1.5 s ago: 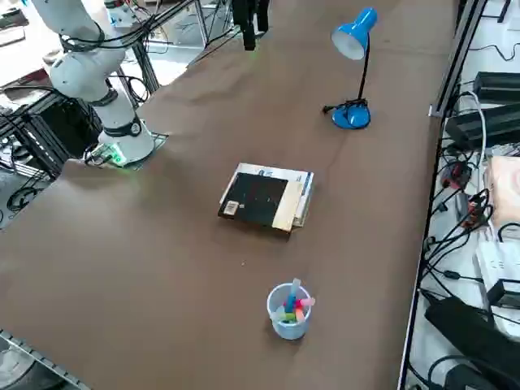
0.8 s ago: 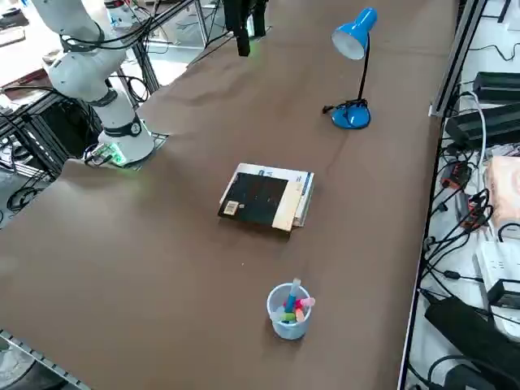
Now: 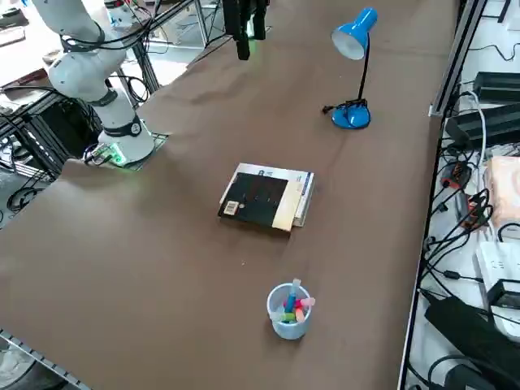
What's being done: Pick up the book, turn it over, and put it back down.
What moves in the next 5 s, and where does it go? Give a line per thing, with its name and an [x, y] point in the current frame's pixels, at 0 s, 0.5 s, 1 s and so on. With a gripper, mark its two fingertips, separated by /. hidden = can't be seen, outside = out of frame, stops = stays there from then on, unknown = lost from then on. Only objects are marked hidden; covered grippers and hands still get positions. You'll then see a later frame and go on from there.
gripper: [244, 59]/[261, 40] [242, 64]/[259, 44] [234, 110]/[253, 84] [232, 167]/[248, 132] [231, 208]/[243, 174] [231, 232]/[239, 200] [236, 238]/[243, 209] [249, 239]/[254, 212] [260, 230]/[264, 204] [264, 226]/[267, 202] [267, 220]/[268, 202]

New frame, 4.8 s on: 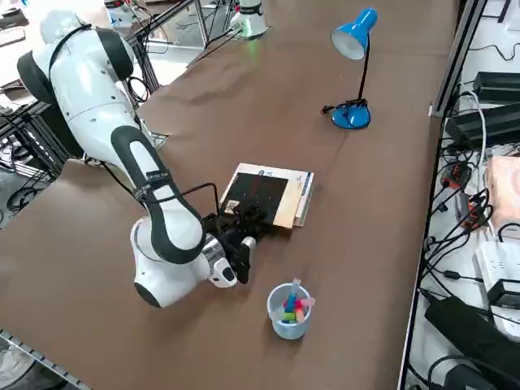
black book with cream band: [262, 199] hidden hidden hidden hidden [262, 170] [266, 173] [275, 180] [270, 176] [266, 172] [264, 175]
gripper: [266, 223]/[268, 201] [268, 215]/[268, 203] [266, 206]/[266, 203] [257, 198]/[257, 194] [259, 175]/[260, 171] [277, 152]/[278, 151] [288, 158]/[288, 158] [291, 158]/[292, 159] [287, 138]/[287, 140] [281, 146]/[281, 147] [279, 154]/[279, 156]

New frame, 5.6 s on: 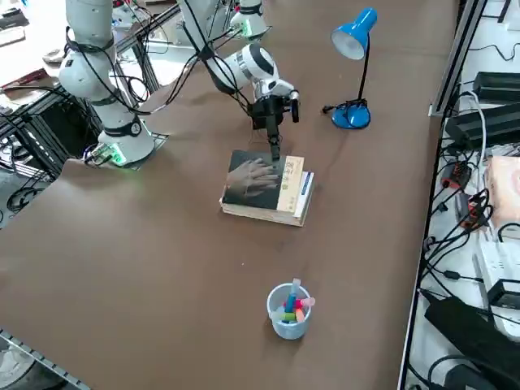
gripper: [277, 160]/[277, 162] [279, 161]/[279, 163] [279, 164]/[279, 166] [278, 164]/[279, 168] [278, 154]/[282, 168] [279, 153]/[284, 167] [282, 157]/[290, 167] [278, 158]/[286, 166] [275, 160]/[284, 166] [276, 164]/[285, 168] [282, 164]/[293, 162]

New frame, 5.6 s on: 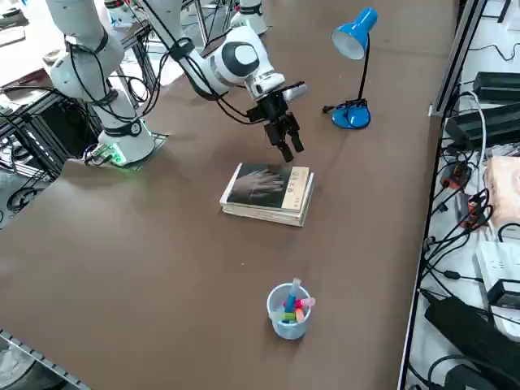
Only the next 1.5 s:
gripper: [291, 161]/[302, 151] [299, 156]/[310, 146] [304, 143]/[314, 135] [294, 111]/[303, 99]

